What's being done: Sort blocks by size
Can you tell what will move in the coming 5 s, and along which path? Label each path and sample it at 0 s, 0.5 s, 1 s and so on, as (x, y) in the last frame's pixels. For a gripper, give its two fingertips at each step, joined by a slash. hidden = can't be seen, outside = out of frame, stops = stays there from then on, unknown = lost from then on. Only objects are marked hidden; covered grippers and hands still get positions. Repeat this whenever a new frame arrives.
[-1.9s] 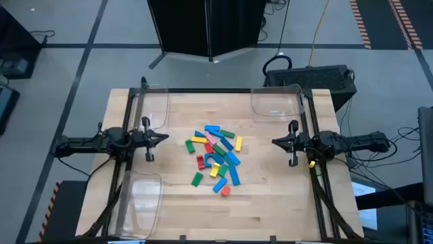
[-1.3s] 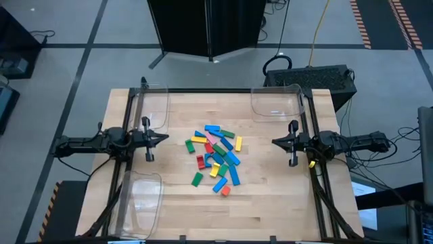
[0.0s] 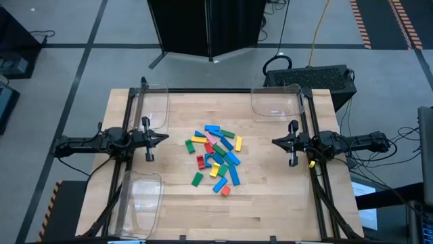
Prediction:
robot's left gripper: (169, 137)/(169, 137) (167, 133)/(167, 133) (166, 122)/(166, 122) (173, 120)/(173, 120) (181, 114)/(183, 117) (185, 115)/(187, 118) (194, 116)/(197, 121) (199, 117)/(202, 123) (206, 117)/(208, 123) (204, 126)/(205, 132) (203, 119)/(206, 129)
robot's right gripper: (272, 142)/(272, 141) (274, 139)/(274, 138) (274, 131)/(274, 130) (268, 130)/(268, 129) (260, 125)/(260, 124) (258, 126)/(258, 126) (257, 130)/(257, 130) (257, 133)/(257, 133) (253, 127)/(253, 127) (248, 136)/(249, 134) (246, 134)/(249, 128)

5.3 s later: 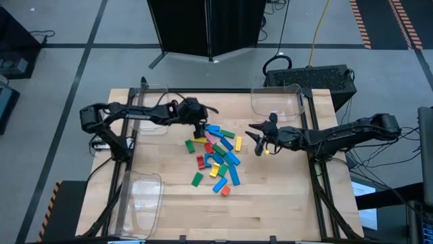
blue rectangular block: (212, 128) (212, 128) (212, 128) (212, 127) (214, 127) (220, 130) (227, 133) (227, 133) (227, 132) (227, 132) (235, 125)
robot's left gripper: (208, 114)/(210, 124) (208, 117)/(208, 127) (207, 121)/(208, 130) (208, 123)/(208, 131) (208, 125)/(208, 129) (213, 121)/(213, 125) (222, 129)/(222, 133) stops
robot's right gripper: (245, 131)/(249, 125) (245, 131)/(248, 125) (246, 132)/(249, 127) (246, 133)/(249, 127) (245, 133)/(248, 127) (244, 136)/(247, 132) (243, 139)/(246, 136) (239, 137)/(241, 135) (235, 135)/(238, 131) (229, 134)/(232, 132) (230, 134)/(231, 133)

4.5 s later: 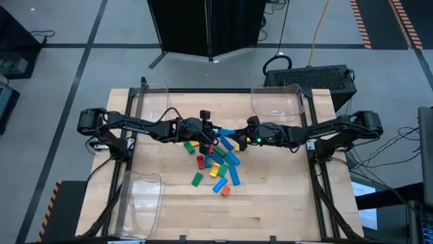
blue rectangular block: (227, 132) (235, 125) (244, 118) (254, 110) (266, 102) (271, 100) (270, 106) (270, 114) (270, 114) hidden (270, 114)
robot's left gripper: (222, 128)/(221, 133) (221, 128)/(221, 132) (220, 121)/(221, 130) (216, 119)/(217, 128) (215, 118)/(216, 128) (214, 117)/(216, 127) (214, 117)/(216, 126) (214, 117)/(216, 126) (214, 117)/(216, 126) (214, 117)/(216, 126) (210, 124)/(210, 134)
robot's right gripper: (229, 134)/(232, 132) (230, 134)/(231, 133) (237, 126)/(239, 125) (257, 111)/(258, 110) (267, 103)/(269, 102) (271, 102)/(273, 102) (271, 104)/(275, 102) (270, 104)/(276, 102) (259, 105)/(265, 101) (249, 128)/(253, 122) (245, 139)/(248, 133)

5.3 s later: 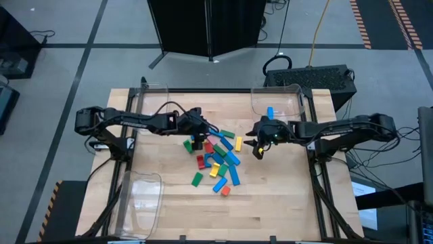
slim blue block: (216, 134) (216, 134) (216, 134) (216, 134) (216, 133) (218, 135) (222, 137) (224, 139) (225, 139) (227, 138) (238, 129)
robot's left gripper: (210, 125)/(210, 134) (212, 126)/(212, 135) (213, 128)/(212, 136) (214, 129)/(214, 137) (213, 132)/(213, 134) (215, 133)/(215, 135) (220, 137)/(219, 139) (221, 139)/(221, 141) (222, 138)/(222, 140) (222, 137)/(222, 141) (223, 133)/(222, 139)
robot's right gripper: (244, 142)/(246, 135) (242, 141)/(244, 135) (242, 141)/(244, 135) (241, 139)/(244, 132) (240, 138)/(243, 132) (238, 140)/(240, 134) (230, 144)/(232, 137) (230, 142)/(232, 135) (230, 141)/(232, 136) (230, 141)/(231, 140) (244, 130)/(245, 128)

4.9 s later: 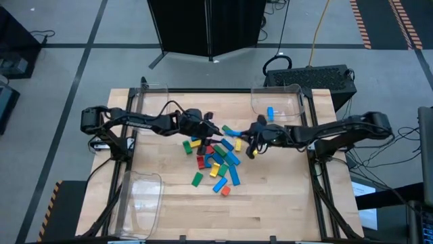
slim blue block: (233, 134) (258, 113) (263, 105) (273, 96) hidden (265, 111) stops
robot's left gripper: (223, 136)/(222, 141) (222, 130)/(222, 136) (222, 130)/(222, 135) (222, 129)/(222, 135) (222, 129)/(222, 135) (222, 128)/(222, 134) (220, 127)/(220, 133) (218, 124)/(218, 130) (214, 121)/(214, 127) (217, 120)/(217, 127) (224, 119)/(223, 129)
robot's right gripper: (239, 134)/(239, 133) (261, 115)/(263, 114) (262, 108)/(263, 107) (275, 99)/(277, 98) (275, 101)/(276, 100) (272, 102)/(278, 98) (267, 103)/(273, 99) (262, 117)/(265, 112) (255, 131)/(258, 125) (253, 139)/(256, 132) (256, 142)/(259, 135)

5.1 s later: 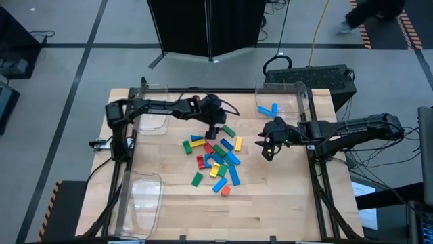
long green block: (229, 131) (229, 131) (229, 131) (229, 131) (230, 133) (231, 136) (231, 133) (232, 130) (235, 129) (233, 133) (234, 140)
robot's left gripper: (226, 119)/(224, 130) (229, 124)/(227, 133) (227, 124)/(225, 133) (226, 123)/(225, 131) (225, 132)/(223, 139) (226, 131)/(225, 138) (226, 131)/(225, 135) (226, 131)/(225, 134) (230, 127)/(229, 131) (227, 131)/(227, 134) (230, 140)/(229, 144)
robot's right gripper: (256, 143)/(259, 136) (257, 146)/(259, 140) (256, 146)/(259, 140) (256, 146)/(259, 140) (256, 146)/(259, 140) (256, 148)/(259, 141) (256, 142)/(260, 136) (254, 141)/(259, 135) (253, 142)/(258, 137) (250, 146)/(254, 143) (244, 148)/(247, 144)

